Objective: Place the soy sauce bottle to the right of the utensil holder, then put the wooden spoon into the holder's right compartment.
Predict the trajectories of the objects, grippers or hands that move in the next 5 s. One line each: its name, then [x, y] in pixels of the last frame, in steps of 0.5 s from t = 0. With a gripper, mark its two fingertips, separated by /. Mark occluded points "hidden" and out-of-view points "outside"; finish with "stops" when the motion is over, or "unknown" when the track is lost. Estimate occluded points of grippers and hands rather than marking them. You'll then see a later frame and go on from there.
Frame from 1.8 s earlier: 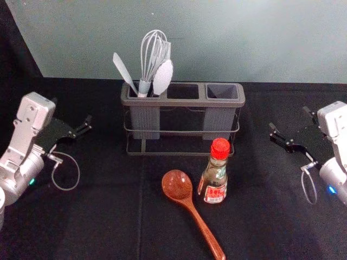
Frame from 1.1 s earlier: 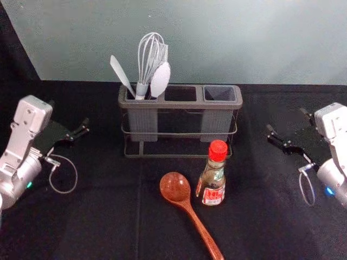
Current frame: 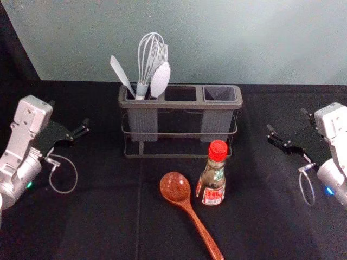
soy sauce bottle with red cap: [214, 174] [214, 174] [214, 174] [214, 174] [214, 174] [214, 174] [214, 174] [214, 174] [215, 174] [218, 174] [230, 171]
robot's right gripper: [271, 133]/[303, 116] [271, 133]/[303, 116] [273, 134]/[304, 118] [272, 148]/[304, 129] [259, 161]/[289, 138] [239, 173]/[266, 148] [221, 174]/[247, 148] [203, 165]/[228, 140] [199, 157]/[221, 137] [204, 152]/[215, 142] [221, 149]/[231, 140]

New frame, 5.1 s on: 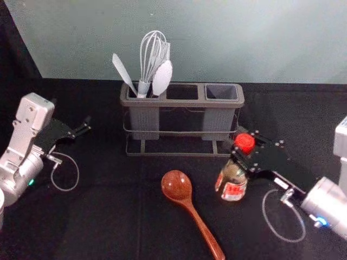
soy sauce bottle with red cap: [235, 169] [266, 155] [270, 140] [265, 128] [259, 124] [254, 121] stops
robot's right gripper: [227, 147]/[238, 138] [259, 134]/[270, 126] [266, 117]/[277, 110] [263, 104]/[273, 98] [258, 98]/[268, 93] [253, 95]/[264, 90] [252, 91]/[276, 80] [252, 96]/[281, 81] [229, 121]/[258, 101] [207, 154]/[235, 132] [193, 170]/[223, 149]

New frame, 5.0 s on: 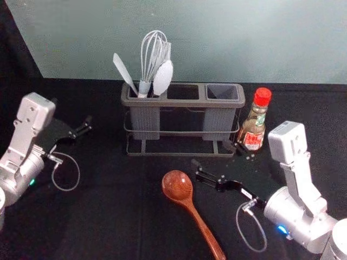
wooden spoon: [189, 209] [189, 209] [189, 209] [189, 209] [189, 209] [189, 209] [189, 209] [189, 209] [189, 209] [189, 209] [206, 200]
robot's right gripper: [193, 170]/[223, 149] [189, 171]/[219, 150] [189, 171]/[219, 150] [182, 183]/[212, 162] [171, 198]/[199, 178] [166, 199]/[194, 180] [160, 201]/[189, 182] [160, 204]/[188, 184] [161, 204]/[189, 184] [162, 203]/[186, 186] [168, 200]/[192, 183]

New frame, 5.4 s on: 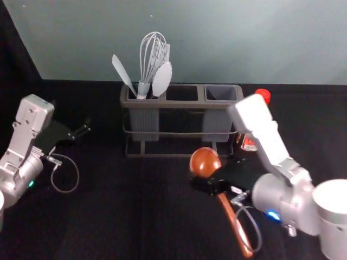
wooden spoon: [219, 192] [235, 171] [251, 150] [257, 141] [258, 141] [253, 127] [244, 88] [238, 53] [233, 49] [228, 45] [223, 51]
robot's right gripper: [191, 180]/[216, 164] [219, 152]/[248, 135] [229, 133]/[262, 115] [234, 129]/[268, 110] [234, 128]/[268, 110] [230, 115]/[263, 96] [222, 76]/[255, 56] [217, 42]/[250, 21] [204, 17]/outside [209, 18]/[241, 1] [209, 34]/[240, 19]

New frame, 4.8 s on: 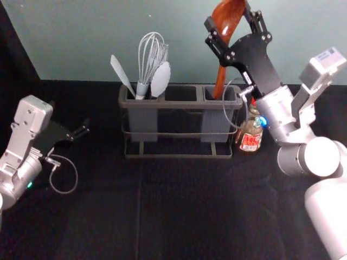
wooden spoon: [224, 42] [222, 64] [223, 75] [223, 82] [220, 93] [216, 90] stops
robot's right gripper: [210, 26]/[242, 11] [208, 45]/[238, 31] [209, 55]/[239, 41] [209, 63]/[238, 49] [207, 66]/[240, 51] [215, 61]/[250, 45] [239, 50]/[280, 33] [261, 50]/[303, 31] [287, 54]/[329, 36] [308, 87]/[346, 73] [295, 112]/[329, 99]

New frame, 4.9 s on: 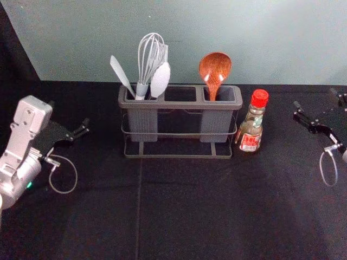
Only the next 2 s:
robot's right gripper: [298, 110]/[332, 97] [289, 114]/[322, 102] stops

